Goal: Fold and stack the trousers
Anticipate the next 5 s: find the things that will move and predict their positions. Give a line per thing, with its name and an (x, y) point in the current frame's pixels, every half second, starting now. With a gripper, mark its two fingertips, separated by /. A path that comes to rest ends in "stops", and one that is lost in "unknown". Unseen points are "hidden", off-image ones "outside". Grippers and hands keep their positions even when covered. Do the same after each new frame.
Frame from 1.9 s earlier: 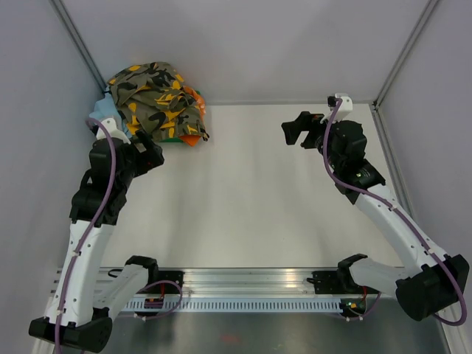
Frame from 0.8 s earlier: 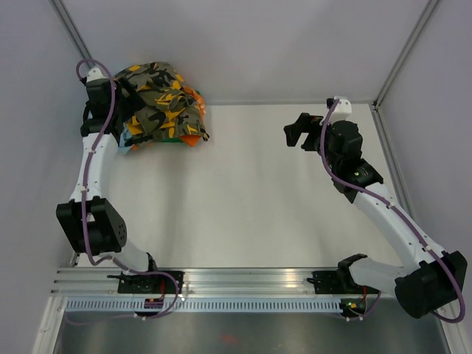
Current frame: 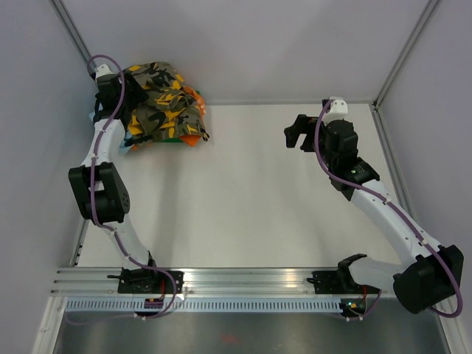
camouflage trousers: (159, 103) (158, 103) (161, 85) (233, 153) (258, 192) (259, 195) (257, 193) (257, 193) (262, 195) (247, 207) (245, 209)
robot's left gripper: (127, 104)/(144, 92) (138, 89)/(138, 89) (160, 9)/(160, 9) (296, 97)/(296, 97) (274, 146)/(297, 154) (189, 175)/(212, 168) (181, 198)/(201, 189) (192, 191)/(196, 189) (184, 192)/(184, 192) (155, 215)/(155, 215) (153, 211)/(153, 211)
robot's right gripper: (286, 129)/(310, 130) (288, 130)/(312, 130) (292, 130)/(317, 133) (359, 132)/(382, 149) (355, 133)/(379, 147) (286, 155)/(308, 152) (275, 187)/(300, 184) (301, 194)/(301, 194) (364, 180)/(364, 180) (351, 177)/(370, 190) (262, 142)/(286, 141)

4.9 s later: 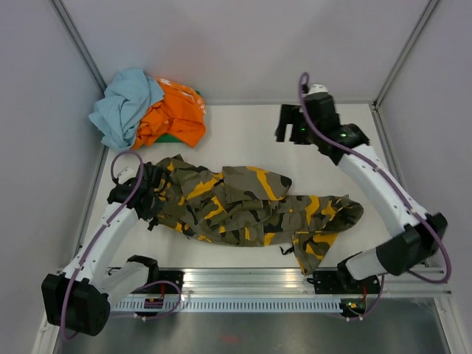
camouflage trousers: (245, 209) (245, 209) (245, 209) (245, 208) (259, 207) (258, 208) (257, 209) (257, 209) (257, 209) (250, 207) (248, 205)
robot's left gripper: (154, 211)/(154, 211) (153, 211)/(153, 211) (153, 212)/(153, 212) (152, 212)/(152, 212) (147, 216)/(147, 216) (140, 198)/(160, 179) (167, 183)/(187, 173) (165, 184)/(181, 175) (176, 177)/(176, 177) (153, 171)/(153, 171) (150, 180)/(150, 180)
robot's right gripper: (278, 133)/(302, 134) (224, 183)/(245, 172) (225, 200)/(241, 189) (248, 182)/(248, 182) (346, 113)/(349, 115) (319, 138)/(342, 143) (318, 168)/(341, 174) (319, 167)/(341, 174) (313, 172)/(334, 178) (303, 170)/(321, 170) (323, 158)/(323, 158)

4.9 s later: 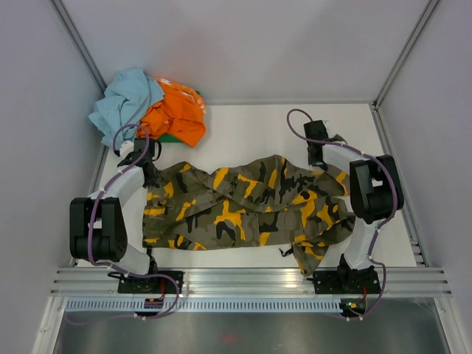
camouflage trousers: (249, 206) (243, 196) (239, 199) (237, 202) (240, 201) (239, 202) (240, 203) stops
robot's left gripper: (150, 180)/(150, 180) (141, 176)/(141, 176) (133, 174)/(133, 174) (129, 172)/(129, 172) (130, 171)/(130, 171) (131, 181)/(131, 181) (134, 179)/(134, 179) (136, 176)/(136, 176) (139, 175)/(139, 175) stops
robot's right gripper: (321, 163)/(321, 163) (337, 76)/(337, 76) (359, 138)/(359, 138) (382, 109)/(382, 109) (398, 120)/(398, 120) (378, 135)/(378, 135) (376, 154)/(376, 154) (332, 138)/(354, 150) (274, 163)/(290, 150) (257, 209)/(265, 188) (265, 195)/(272, 181)

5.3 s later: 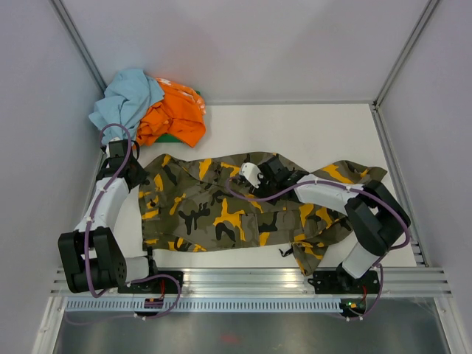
camouflage trousers: (243, 204) (243, 203) (242, 195) (242, 195) (242, 195) (241, 194) (238, 194) (231, 195) (226, 197) (221, 196) (223, 186)
robot's left gripper: (141, 178)/(141, 178) (141, 178)/(141, 178) (140, 178)/(140, 178) (138, 179)/(138, 179) (139, 179)/(139, 179) (139, 177)/(139, 177) (138, 179)/(138, 179) (118, 180)/(118, 180) (106, 181)/(106, 181) (100, 181)/(100, 181) (84, 161)/(84, 161)
robot's right gripper: (266, 197)/(271, 186) (269, 166)/(269, 166) (283, 117)/(283, 117) (283, 122)/(298, 109) (316, 151)/(336, 154) (326, 175)/(344, 178) (337, 172)/(337, 172) (368, 138)/(368, 138) (365, 136)/(365, 136) (349, 133)/(349, 133) (383, 102)/(383, 102)

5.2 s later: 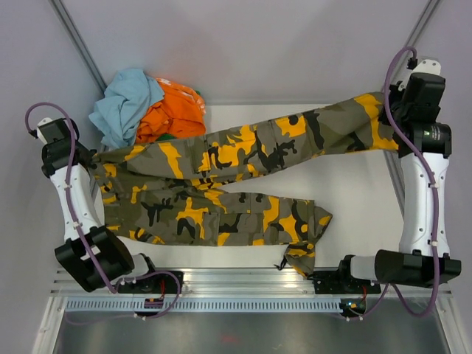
camouflage trousers: (225, 183) (221, 195) (222, 193) (222, 194) (222, 194) (222, 194) (222, 194) (224, 192) (227, 189) stops
robot's left gripper: (83, 160)/(83, 160) (92, 166)/(92, 166) (102, 169)/(102, 169) (88, 168)/(99, 159) (123, 152)/(146, 140) (231, 199)/(252, 205) (271, 215)/(287, 232) (291, 218)/(305, 236) (290, 211)/(298, 217) (271, 218)/(271, 218) (255, 208)/(255, 208)
robot's right gripper: (389, 109)/(389, 109) (364, 150)/(364, 150) (349, 148)/(350, 148) (347, 134)/(370, 137) (320, 154)/(342, 159) (318, 198)/(333, 210) (313, 207)/(321, 218) (321, 184)/(321, 184) (322, 187)/(322, 187) (318, 192)/(337, 204) (323, 215)/(336, 231)

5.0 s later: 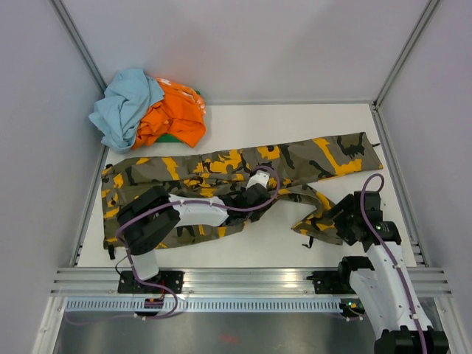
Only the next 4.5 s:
robot's left gripper: (255, 208)/(255, 208) (251, 207)/(251, 207) (248, 206)/(248, 206) (248, 211)/(248, 211) (249, 212)/(249, 212) (249, 211)/(249, 211) (249, 214)/(249, 214) (269, 234)/(276, 244) (258, 198)/(282, 207) (259, 202)/(279, 209)
robot's right gripper: (323, 215)/(336, 232) (323, 220)/(336, 234) (333, 218)/(333, 218) (350, 190)/(358, 197) (330, 207)/(341, 218) (326, 221)/(332, 228) (342, 208)/(342, 208) (373, 179)/(373, 179) (368, 173)/(386, 187) (370, 192)/(380, 201)

